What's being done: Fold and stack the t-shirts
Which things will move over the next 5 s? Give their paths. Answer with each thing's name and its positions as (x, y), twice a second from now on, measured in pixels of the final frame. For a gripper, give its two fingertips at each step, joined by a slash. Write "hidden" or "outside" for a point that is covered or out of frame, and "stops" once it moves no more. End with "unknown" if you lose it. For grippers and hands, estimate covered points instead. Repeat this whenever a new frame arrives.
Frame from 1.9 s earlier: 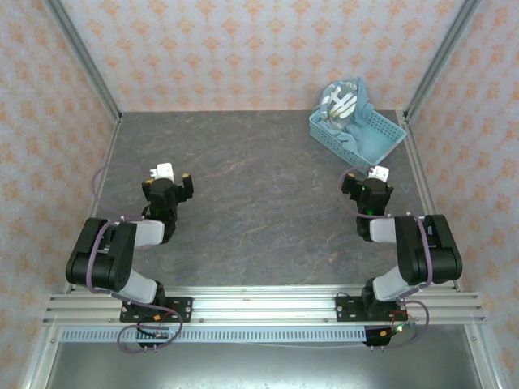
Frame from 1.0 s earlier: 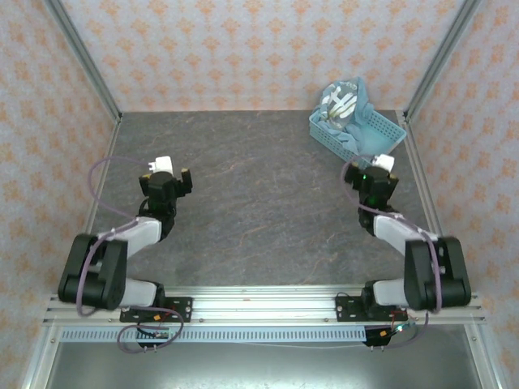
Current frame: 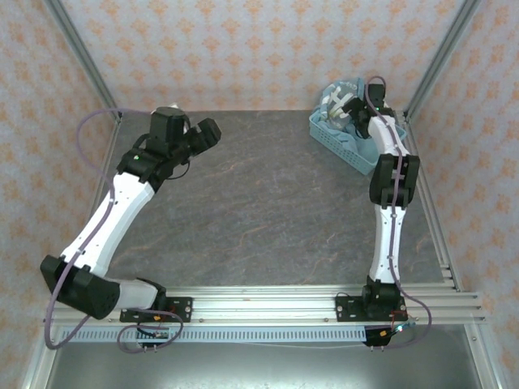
light blue t-shirt: (345, 113) (343, 114) (354, 105) (327, 142) (301, 171) (275, 201) (265, 212) (265, 206) (253, 192) (245, 197) (251, 195)
robot's left gripper: (189, 142)/(213, 129) (175, 158)/(199, 144) (175, 168)/(197, 156) (172, 169)/(196, 156) (175, 183)/(200, 171) (228, 182)/(254, 182) (247, 181)/(263, 188) (244, 166)/(244, 166) (170, 139)/(170, 139) (163, 177)/(179, 171) (194, 198)/(209, 188)
robot's right gripper: (348, 110)/(362, 127) (346, 117)/(346, 117) (383, 41)/(383, 41) (301, 83)/(303, 83) (225, 190)/(246, 186) (298, 199)/(313, 208) (310, 206)/(321, 217) (322, 195)/(322, 195) (325, 138)/(325, 138) (306, 167)/(321, 173) (278, 216)/(288, 220)

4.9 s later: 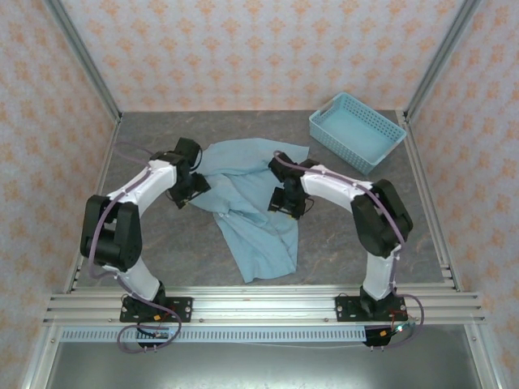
light blue t-shirt: (247, 197) (269, 186) (276, 179) (276, 179) (276, 179) (276, 179) (275, 179) (272, 178) (258, 189) (255, 191) (253, 191)
robot's left gripper: (187, 202)/(203, 192) (198, 197)/(212, 186) (240, 197)/(252, 185) (260, 197)/(267, 183) (264, 193)/(269, 184) (263, 197)/(266, 190) (254, 196)/(254, 196) (190, 197)/(190, 197) (141, 196)/(141, 196) (138, 202)/(138, 202) (130, 196)/(130, 196)
robot's right gripper: (275, 211)/(289, 215) (308, 186)/(308, 186) (310, 179)/(321, 183) (321, 194)/(332, 198) (323, 197)/(335, 201) (323, 197)/(335, 201) (328, 206)/(339, 212) (337, 213)/(347, 221) (338, 215)/(347, 225) (327, 227)/(339, 237) (320, 216)/(326, 220)

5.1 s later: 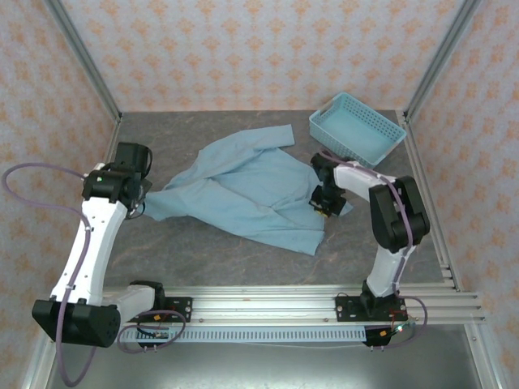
light blue t-shirt: (252, 191) (247, 187) (245, 189) (244, 188) (244, 188) (244, 189) (244, 190) (243, 176) (245, 154) (224, 174) (197, 119)
robot's left gripper: (128, 197)/(128, 197) (135, 210)/(135, 210) (146, 219)/(146, 219) (149, 218)/(149, 218) (149, 218)/(149, 218) (149, 218)/(149, 218) (149, 217)/(149, 217) (151, 199)/(151, 199) (100, 129)/(100, 129) (56, 92)/(56, 92) (67, 38)/(67, 38)
robot's right gripper: (323, 213)/(324, 214) (318, 169)/(322, 170) (315, 214)/(334, 219) (311, 242)/(327, 245) (315, 228)/(328, 233) (320, 221)/(336, 228) (314, 228)/(326, 235) (314, 188)/(314, 188) (329, 117)/(329, 117) (314, 89)/(314, 89) (289, 44)/(289, 44)

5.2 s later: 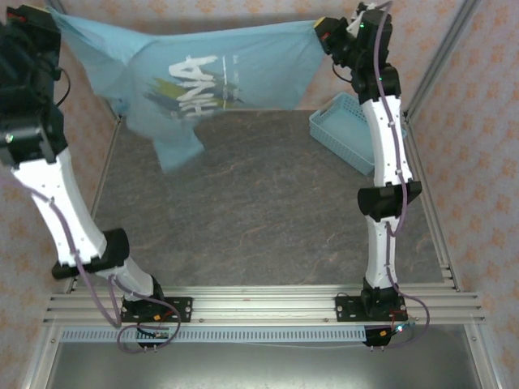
light blue t-shirt: (186, 77) (211, 131) (209, 175) (225, 188) (229, 190) (230, 191) (230, 191) (230, 191) (230, 192) (232, 193) (234, 188)
robot's left gripper: (33, 12)/(33, 12) (128, 193)/(128, 193) (159, 258)/(159, 258) (163, 255)/(163, 255) (167, 259)/(167, 259) (172, 258)/(172, 258) (171, 255)/(171, 255) (169, 254)/(169, 254) (168, 257)/(168, 257) (165, 246)/(165, 246) (162, 200)/(162, 200)
robot's right gripper: (315, 25)/(315, 25) (300, 122)/(300, 122) (305, 212)/(305, 212) (326, 230)/(326, 230) (327, 237)/(328, 238) (332, 249)/(341, 256) (332, 247)/(339, 253) (333, 241)/(340, 247) (337, 245)/(337, 245) (337, 246)/(337, 246) (331, 222)/(331, 222)

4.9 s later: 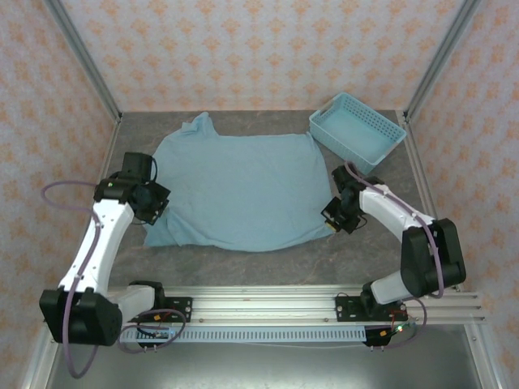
light blue t-shirt: (234, 190) (234, 181) (234, 177) (234, 177) (234, 175) (234, 174) (234, 173) (234, 173) (234, 173) (233, 178) (233, 188)
robot's left gripper: (163, 206)/(163, 206) (160, 182)/(160, 182) (161, 167)/(161, 167) (160, 161)/(160, 161) (165, 155)/(165, 155) (167, 155)/(167, 155) (174, 148)/(174, 148) (150, 163)/(163, 158) (136, 224)/(143, 213) (142, 219)/(143, 217) (133, 221)/(133, 221)
robot's right gripper: (331, 226)/(331, 226) (329, 208)/(329, 208) (328, 197)/(328, 197) (329, 194)/(329, 194) (329, 194)/(329, 194) (329, 193)/(329, 193) (325, 184)/(332, 191) (317, 192)/(328, 200) (319, 203)/(331, 212) (322, 205)/(333, 212) (328, 210)/(336, 214)

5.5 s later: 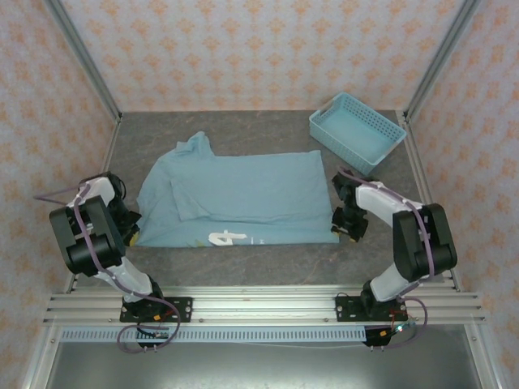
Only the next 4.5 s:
robot's left gripper: (131, 244)/(132, 243) (150, 225)/(158, 217) (180, 225)/(186, 218) (183, 213)/(183, 213) (179, 218)/(186, 210) (179, 219)/(184, 214) (184, 204)/(184, 204) (205, 187)/(205, 187) (204, 189)/(217, 187) (164, 223)/(169, 220)
robot's right gripper: (340, 234)/(350, 238) (324, 218)/(339, 224) (289, 208)/(303, 215) (289, 208)/(303, 215) (288, 208)/(302, 216) (276, 197)/(289, 207) (276, 199)/(289, 208) (277, 199)/(290, 208) (280, 201)/(294, 211) (303, 222)/(310, 227)

